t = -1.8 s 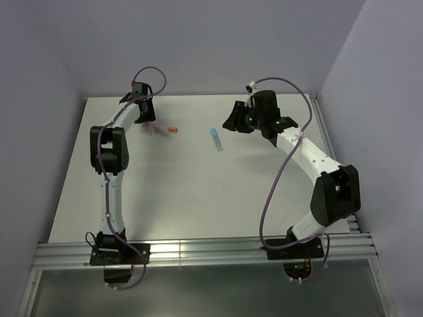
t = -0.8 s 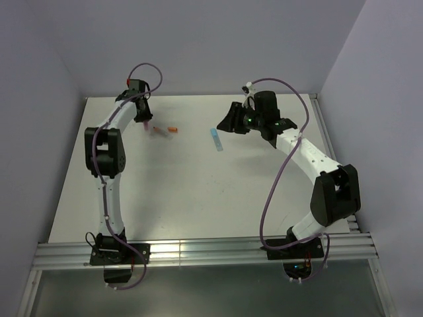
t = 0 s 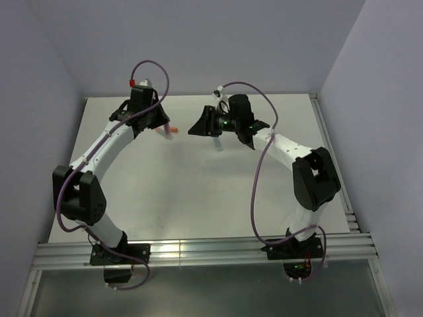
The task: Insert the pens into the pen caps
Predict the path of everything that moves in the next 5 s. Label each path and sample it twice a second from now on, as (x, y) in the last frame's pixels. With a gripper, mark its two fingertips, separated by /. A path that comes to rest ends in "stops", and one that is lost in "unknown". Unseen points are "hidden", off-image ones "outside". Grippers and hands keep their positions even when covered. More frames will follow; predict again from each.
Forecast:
pink highlighter pen: (167, 128) (176, 128) (181, 128) (183, 128) (185, 127) (186, 128) (187, 130) (189, 131) (197, 130) (201, 129) (202, 128)
robot's left gripper: (164, 121)/(168, 119) (176, 120)/(180, 119) (179, 121)/(182, 120) (181, 120)/(185, 119) (183, 120)/(187, 118) (184, 120)/(188, 118) (180, 122)/(186, 119) (151, 112)/(159, 106) (98, 130)/(103, 122) (100, 139)/(106, 130) (103, 138)/(107, 130)
robot's right gripper: (188, 132)/(195, 133) (180, 129)/(187, 130) (179, 130)/(186, 131) (178, 131)/(185, 132) (179, 131)/(184, 132) (181, 132)/(183, 132) (181, 133)/(183, 133) (184, 137)/(186, 137) (194, 135)/(196, 135) (197, 133)/(199, 134) (198, 133)/(200, 133)

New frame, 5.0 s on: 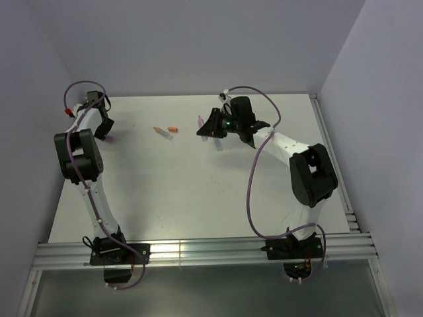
pink highlighter pen: (202, 128) (202, 128) (203, 129) (204, 129) (205, 130) (206, 131) (205, 130) (197, 132) (183, 136) (173, 140) (171, 141)
pink pen cap: (109, 139) (109, 139) (110, 138) (111, 138) (115, 131) (126, 118) (137, 116) (142, 117) (145, 118) (149, 118) (153, 118)
robot's left gripper: (103, 139)/(108, 131) (104, 141)/(109, 133) (106, 141)/(109, 137) (107, 140)/(109, 138) (113, 129)/(115, 126) (125, 117)/(127, 114) (137, 115)/(140, 113) (142, 115)/(145, 112) (145, 115)/(148, 113) (149, 115)/(151, 113) (155, 117)/(157, 115)
robot's right gripper: (198, 133)/(200, 133) (198, 133)/(200, 133) (199, 134)/(201, 134) (199, 134)/(201, 134) (200, 134)/(202, 135) (201, 136)/(203, 137) (201, 134)/(203, 135) (192, 138)/(195, 138) (178, 141)/(180, 141) (169, 148)/(171, 147) (168, 148)/(170, 148)

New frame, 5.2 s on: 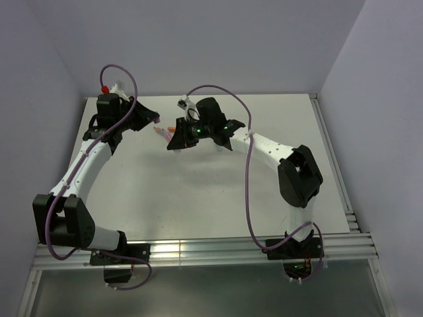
pink pen cap: (155, 119) (156, 119) (157, 119) (158, 120) (158, 120) (159, 120) (160, 121) (160, 121) (163, 122) stops
robot's left gripper: (155, 117)/(157, 115) (155, 117)/(158, 115) (157, 117)/(159, 115) (157, 117)/(160, 115) (159, 117)/(161, 116) (159, 118)/(161, 116) (159, 119)/(162, 117) (160, 119)/(162, 117) (162, 119)/(164, 117) (163, 119)/(166, 118) (165, 120)/(167, 118)

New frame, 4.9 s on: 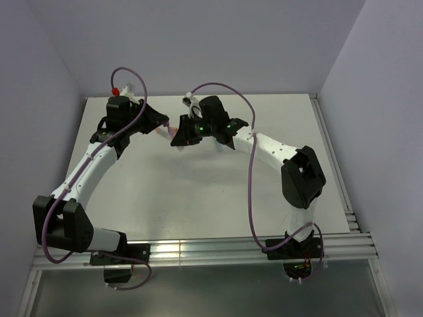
pink highlighter pen: (175, 138) (177, 138) (181, 136) (183, 137) (185, 140) (188, 145) (190, 148) (192, 151) (194, 154) (193, 155) (191, 141)
pink pen cap: (165, 122) (170, 124) (175, 124) (177, 125) (180, 128) (183, 132) (185, 136) (187, 139) (188, 141) (187, 142) (185, 128)
robot's left gripper: (164, 120)/(167, 118) (170, 121)/(172, 120) (175, 123)/(177, 121) (176, 123)/(178, 121) (176, 125)/(178, 123) (182, 132)/(185, 131) (184, 136)/(187, 134) (186, 139)/(189, 138) (188, 142)/(191, 141) (187, 145)/(190, 143) (171, 122)/(176, 119)
robot's right gripper: (172, 144)/(174, 143) (174, 142)/(176, 142) (178, 142)/(180, 142) (179, 141)/(181, 141) (179, 143)/(181, 142) (184, 150)/(186, 149) (186, 153)/(188, 153) (189, 156)/(191, 156) (190, 158)/(192, 158) (190, 162)/(192, 161) (182, 140)/(184, 139)

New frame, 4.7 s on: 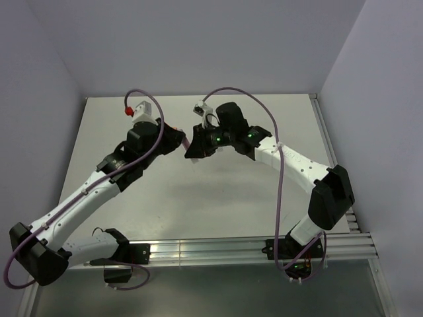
pink highlighter pen: (190, 149) (192, 137) (203, 126) (232, 122) (231, 127) (228, 136) (229, 139) stops
pink pen cap: (183, 135) (186, 123) (198, 112) (230, 110) (230, 117) (224, 127) (225, 130) stops
robot's left gripper: (180, 136)/(183, 134) (160, 120)/(167, 116) (142, 135)/(148, 131) (140, 146)/(146, 143) (141, 147)/(146, 143) (142, 149)/(147, 145) (142, 144)/(147, 140) (144, 129)/(151, 122) (154, 128)/(161, 121) (154, 135)/(161, 129) (156, 133)/(162, 127)
robot's right gripper: (186, 154)/(188, 153) (187, 135)/(189, 134) (196, 130)/(199, 129) (230, 127)/(232, 127) (228, 131)/(230, 131) (226, 138)/(231, 138) (230, 140)/(236, 141) (228, 119)/(235, 121) (227, 123)/(234, 124) stops

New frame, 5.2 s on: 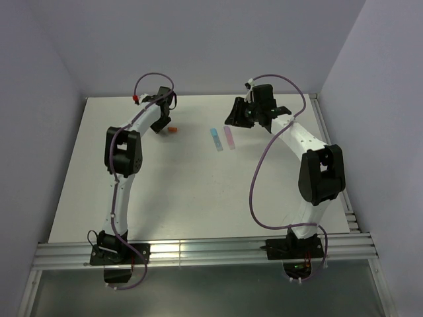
orange-tipped grey highlighter pen: (163, 133) (163, 133) (157, 138) (167, 138) (176, 138) (182, 138) (186, 137) (188, 137) (188, 137) (190, 136) (202, 136)
robot's left gripper: (157, 132)/(162, 127) (159, 131)/(160, 130) (154, 139)/(156, 137) (163, 133)/(165, 131) (173, 131)/(175, 129) (178, 131)/(180, 129) (182, 132)/(184, 130) (184, 130)/(187, 128) (185, 130)/(187, 129) (182, 128)/(189, 123) (167, 111)/(172, 103)
robot's right gripper: (226, 123)/(233, 124) (224, 123)/(231, 125) (211, 126)/(218, 127) (193, 129)/(198, 130) (184, 136)/(190, 137) (182, 138)/(188, 139) (182, 139)/(187, 140) (182, 139)/(185, 140) (183, 140)/(184, 141) (184, 138)/(186, 139) (197, 141)/(199, 142)

